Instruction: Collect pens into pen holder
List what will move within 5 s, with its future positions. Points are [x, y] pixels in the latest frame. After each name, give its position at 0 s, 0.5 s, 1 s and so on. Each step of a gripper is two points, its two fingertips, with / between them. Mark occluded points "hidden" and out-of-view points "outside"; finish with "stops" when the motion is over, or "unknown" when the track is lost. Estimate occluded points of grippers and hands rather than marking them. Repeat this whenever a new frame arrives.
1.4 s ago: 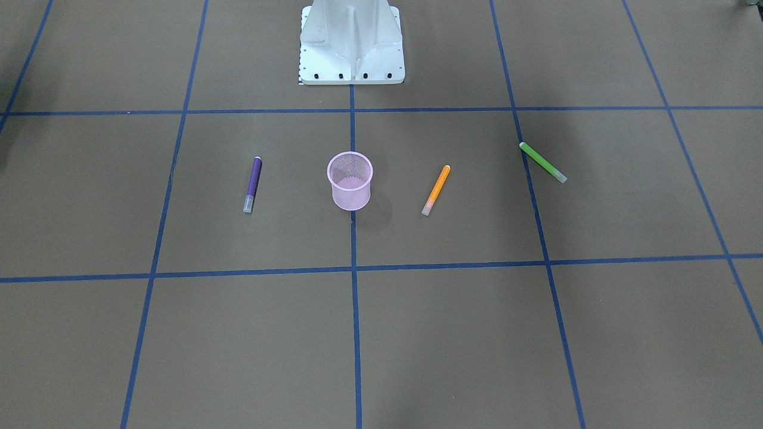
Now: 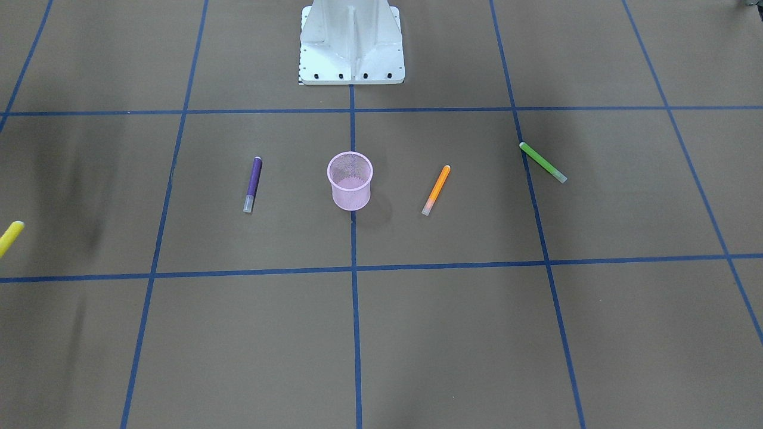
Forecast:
yellow pen: [2, 247] [134, 222] [256, 198] [290, 192] [325, 185] [347, 181] stops
robot's left gripper: outside outside/[750, 179] outside/[742, 183] outside/[741, 185] outside/[741, 185] outside/[741, 185] outside/[741, 185] outside/[740, 186] [721, 215]/[677, 204] [634, 184]/[599, 188] [591, 155]/[563, 170]
robot's right gripper: [32, 266]/[24, 268] [176, 232]/[168, 234] [301, 191]/[292, 193] [338, 186]/[329, 187] [346, 183]/[335, 185] [357, 179]/[315, 184] [316, 210]/[269, 210] [276, 210]/[230, 210] [227, 217]/[177, 219] [142, 231]/[84, 238] [75, 234]/[12, 243]

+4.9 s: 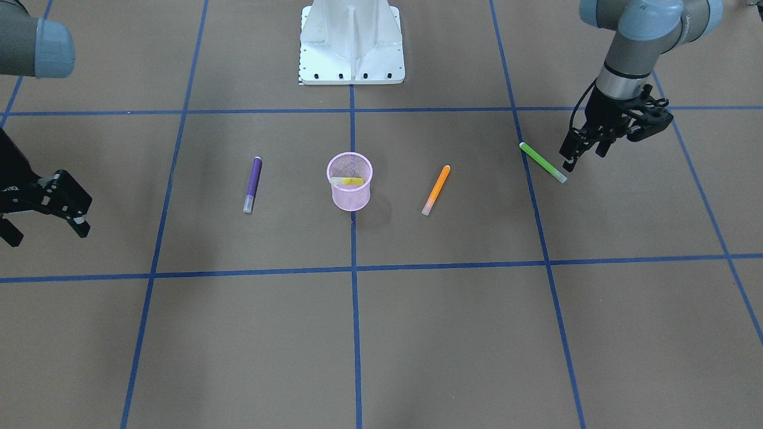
green pen: [542, 162] [542, 163] [541, 164] [540, 164] [539, 165] [530, 166] [466, 167] [401, 167] [345, 168] [346, 172] [347, 176]
robot's left gripper: [599, 158]/[568, 171] [577, 154]/[551, 170] [566, 163]/[542, 179] [551, 172]/[543, 177] [551, 172]/[547, 175] [544, 180]/[538, 182] [468, 181]/[460, 179] [389, 158]/[380, 155] [339, 172]/[332, 167] [327, 161]/[320, 156] [328, 161]/[318, 153]
robot's right gripper: [88, 234]/[25, 243] [50, 230]/outside [47, 229]/outside [47, 230]/outside [47, 230]/outside [46, 231]/outside [41, 234]/outside stops

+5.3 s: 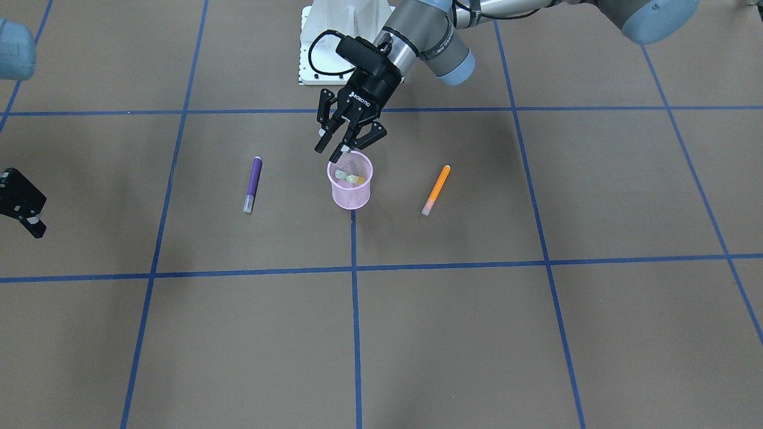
robot's left gripper: [332, 162]/[314, 149] [346, 154]/[306, 126] [382, 182]/[337, 160] [476, 165]/[425, 150] [495, 155]/[442, 139] [492, 153]/[439, 137] stops
robot's right gripper: [41, 235]/outside [51, 234]/outside [93, 224]/[36, 227] [163, 214]/[112, 214] [230, 203]/[183, 202] [255, 193]/[220, 193] [256, 197]/[228, 197] [263, 203]/[239, 202] stops

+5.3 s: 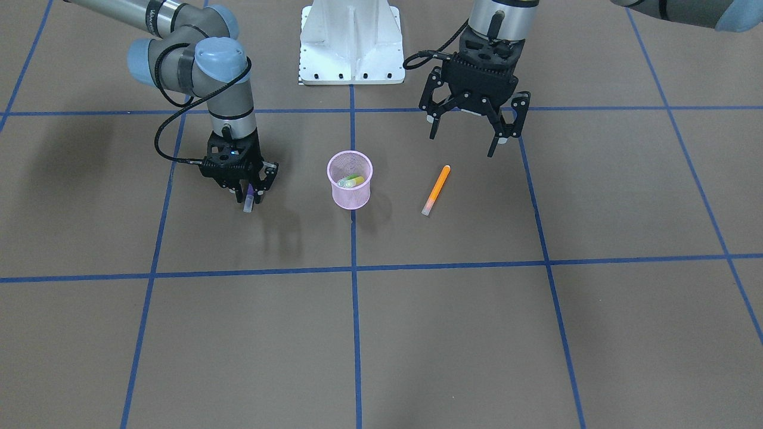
purple pen: [253, 185] [252, 185] [252, 185] [257, 190] [266, 200] [283, 199] [312, 179] [328, 175] [339, 177] [347, 179] [347, 180]
robot's left gripper: [488, 154]/[435, 137] [487, 155]/[435, 138] [487, 155]/[435, 138] [487, 155]/[435, 138] [488, 157]/[436, 140] [486, 167]/[435, 151] [487, 175]/[436, 160] [487, 177]/[437, 162] [487, 177]/[437, 162] [486, 180]/[437, 166] [461, 190]/[417, 176]
robot's right gripper: [257, 202]/[241, 201] [256, 202]/[242, 201] [256, 201]/[242, 201] [257, 200]/[249, 200] [264, 214]/[256, 213] [273, 215]/[265, 214] [307, 191]/[299, 191] [324, 176]/[316, 176] [334, 174]/[309, 174] [328, 191]/[285, 188] [276, 229]/[228, 221]

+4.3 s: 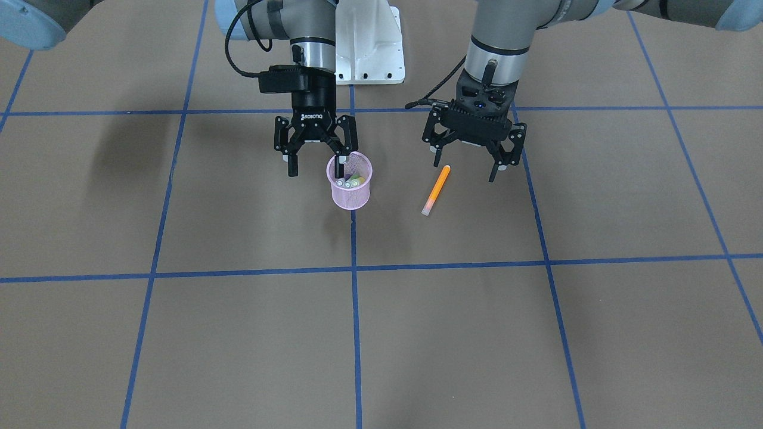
orange pen: [436, 191] [436, 191] [436, 191] [436, 191] [436, 191] [435, 191] [434, 191] [431, 190] [418, 182] [399, 172] [380, 163]
robot's left gripper: [488, 179]/[438, 165] [470, 184]/[425, 170] [453, 206]/[412, 192] [438, 202]/[404, 190] [431, 199]/[410, 192] [433, 200]/[413, 194] [433, 202]/[417, 197] [434, 204]/[420, 199] [426, 200]/[420, 198] [393, 183]/[386, 179] [356, 166]/[350, 160]
robot's right gripper: [337, 179]/[295, 178] [296, 220]/[251, 212] [227, 230]/[175, 226] [161, 226]/[104, 229] [126, 225]/[67, 230] [123, 225]/[64, 230] [122, 225]/[63, 230] [122, 225]/[62, 230] [121, 225]/[61, 231] [104, 228]/[42, 234] [72, 233]/[6, 240]

